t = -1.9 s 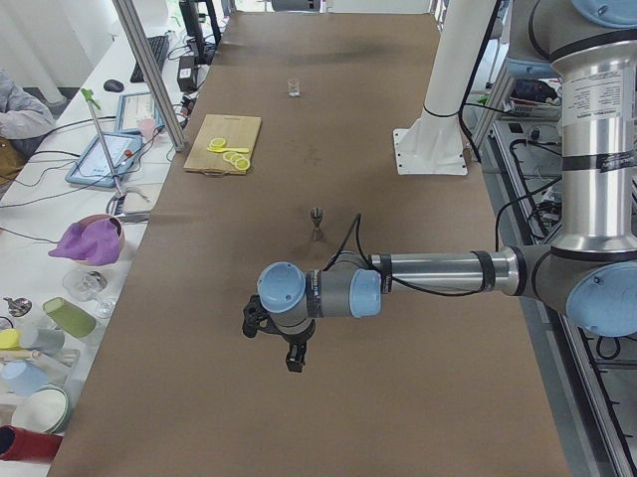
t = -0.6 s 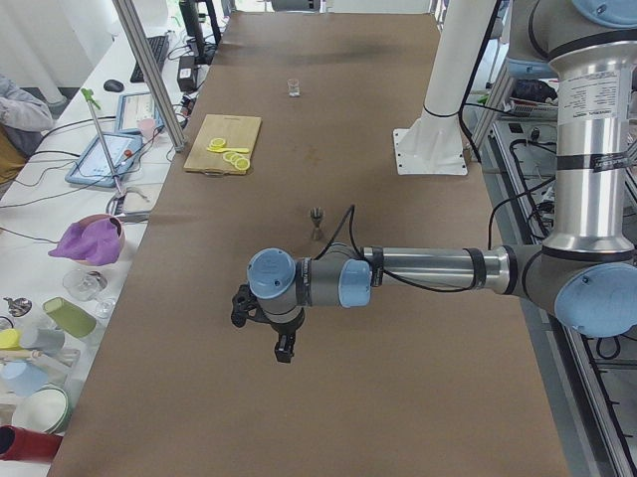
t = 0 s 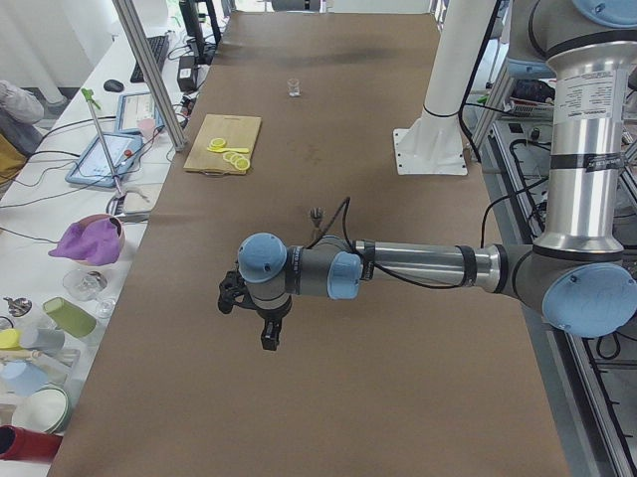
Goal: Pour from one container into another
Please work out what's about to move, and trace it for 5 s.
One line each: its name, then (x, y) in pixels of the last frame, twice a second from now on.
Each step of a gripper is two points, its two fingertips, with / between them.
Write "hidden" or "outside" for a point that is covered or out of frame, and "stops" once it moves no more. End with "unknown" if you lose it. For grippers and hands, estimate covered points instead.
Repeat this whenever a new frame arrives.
robot's left gripper: (276, 341)/(283, 306) (265, 333)/(277, 299) (260, 323)/(275, 291) (262, 309)/(279, 279) (272, 274)/(292, 247) (279, 262)/(302, 239) (281, 249)/(306, 234) (295, 227)/(316, 209) (306, 225)/(326, 208) (319, 229)/(339, 213) (329, 232)/(346, 215)
robot's right gripper: (309, 15)/(310, 8) (307, 16)/(306, 10) (306, 18)/(304, 12) (305, 23)/(297, 17) (307, 39)/(294, 34) (310, 52)/(295, 48) (308, 59)/(291, 56) (307, 65)/(289, 62) (304, 70)/(287, 68) (304, 78)/(286, 75) (306, 87)/(288, 84)

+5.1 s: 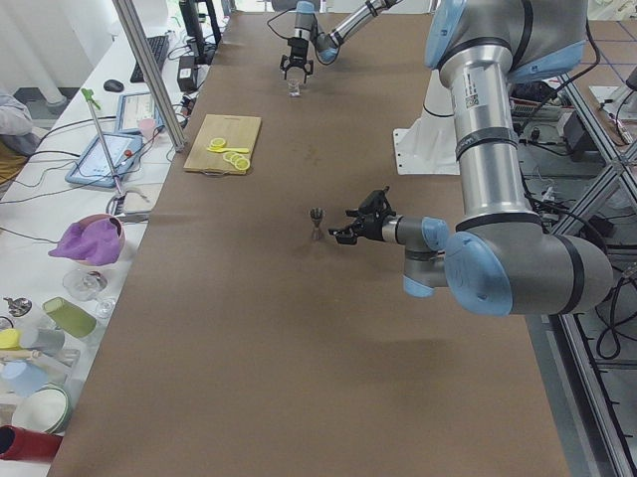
small clear glass cup: (294, 87) (294, 87) (294, 87) (294, 87) (294, 87) (294, 87) (293, 84) (290, 80) (284, 74) (278, 67) (273, 61)
robot's left gripper: (330, 230)/(346, 214) (333, 222)/(347, 205) (338, 226)/(348, 208) (336, 233)/(342, 213) (335, 245)/(338, 224) (334, 246)/(337, 225) (328, 241)/(330, 220) (319, 238)/(321, 218) (311, 237)/(312, 218) (308, 235)/(308, 219) (306, 230)/(306, 223)
robot's right gripper: (306, 88)/(288, 85) (305, 90)/(288, 87) (303, 92)/(286, 89) (304, 97)/(287, 93) (303, 98)/(288, 95) (302, 99)/(290, 97) (300, 99)/(291, 97) (296, 92)/(286, 90) (290, 82)/(280, 80) (284, 75)/(274, 74) (279, 74)/(269, 73)

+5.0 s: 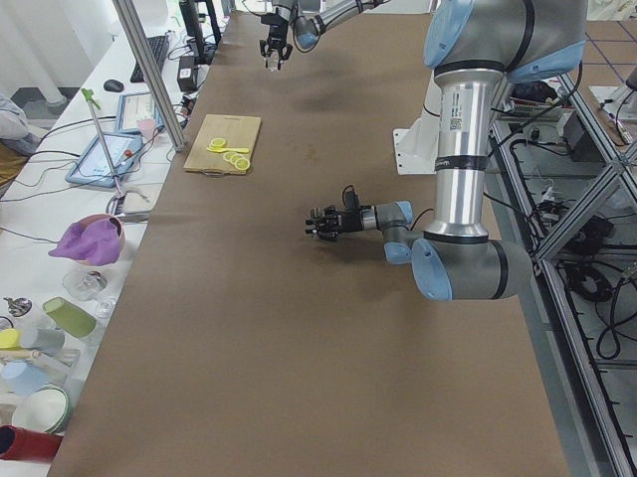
steel jigger: (317, 225) (314, 216) (307, 193) (297, 163) (275, 140) (256, 132) (242, 131) (241, 130) (248, 124) (262, 113) (273, 107)
small clear glass cup: (273, 62) (273, 53) (273, 44) (273, 36) (273, 28) (274, 26) (274, 28) (274, 37) (276, 42) (278, 43) (286, 47)
robot's left gripper: (306, 231)/(306, 223) (305, 226)/(306, 222) (302, 200)/(302, 196) (291, 168)/(292, 165) (261, 143)/(263, 141) (242, 134)/(244, 132) (233, 135)/(236, 133) (233, 135)/(236, 134) (239, 128)/(242, 127) (252, 116)/(255, 114) (269, 111)/(273, 109)
robot's right gripper: (279, 75)/(269, 73) (280, 67)/(269, 66) (280, 61)/(270, 59) (280, 54)/(269, 52) (280, 39)/(269, 38) (281, 38)/(270, 37) (281, 41)/(269, 41) (282, 49)/(270, 49) (281, 55)/(269, 55) (285, 56)/(273, 55) (297, 61)/(284, 60)

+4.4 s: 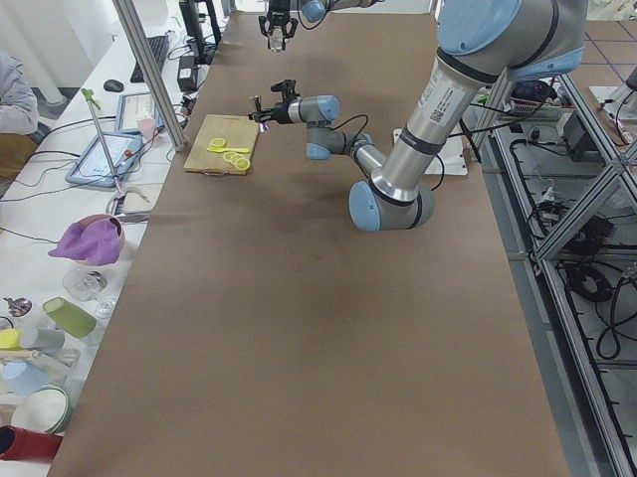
steel jigger: (260, 114) (271, 108) (283, 102) (290, 99) (292, 98) stops
small clear glass cup: (277, 43) (284, 47) (292, 51) (294, 53) (292, 55) (291, 57) (291, 59) (292, 62) stops
robot's left gripper: (251, 117)/(254, 115) (267, 112)/(270, 111) (278, 103)/(281, 102) (281, 102)/(284, 101) (282, 100)/(285, 99) stops
robot's right gripper: (284, 56)/(272, 55) (295, 60)/(282, 59) (302, 66)/(289, 66) (304, 66)/(292, 66) (303, 68)/(290, 68) (296, 69)/(283, 69) (297, 72)/(284, 72) (300, 73)/(288, 74) (303, 73)/(290, 74) (303, 75)/(291, 77) (299, 77)/(287, 79)

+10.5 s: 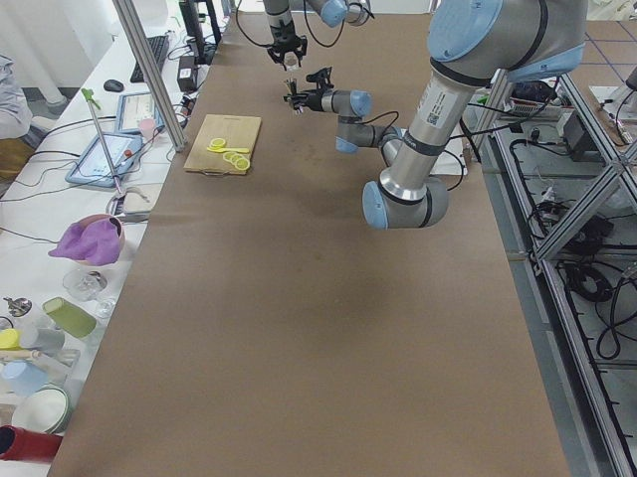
steel jigger: (296, 96) (296, 96) (294, 106) (291, 117) (290, 132) (288, 149) (291, 166) (295, 184) (299, 201) (301, 212) (303, 220)
small clear glass cup: (292, 62) (290, 44) (291, 43) (293, 45) (290, 47) (285, 48) (284, 52) (284, 56) (285, 60) (287, 65) (291, 72)
robot's left gripper: (286, 99)/(289, 97) (286, 99)/(289, 97) (285, 101)/(288, 99) (283, 113)/(286, 111) (279, 134)/(282, 131) (277, 152)/(279, 150) (286, 175)/(288, 172) (291, 198)/(292, 195) (291, 206)/(292, 202) (291, 218)/(292, 214) (294, 225)/(295, 220)
robot's right gripper: (300, 70)/(288, 74) (297, 55)/(285, 57) (299, 52)/(287, 54) (301, 59)/(289, 60) (300, 58)/(289, 59) (292, 61)/(281, 62) (292, 65)/(282, 66) (293, 68)/(283, 69) (292, 71)/(282, 72) (294, 79)/(284, 79) (297, 84)/(287, 84)

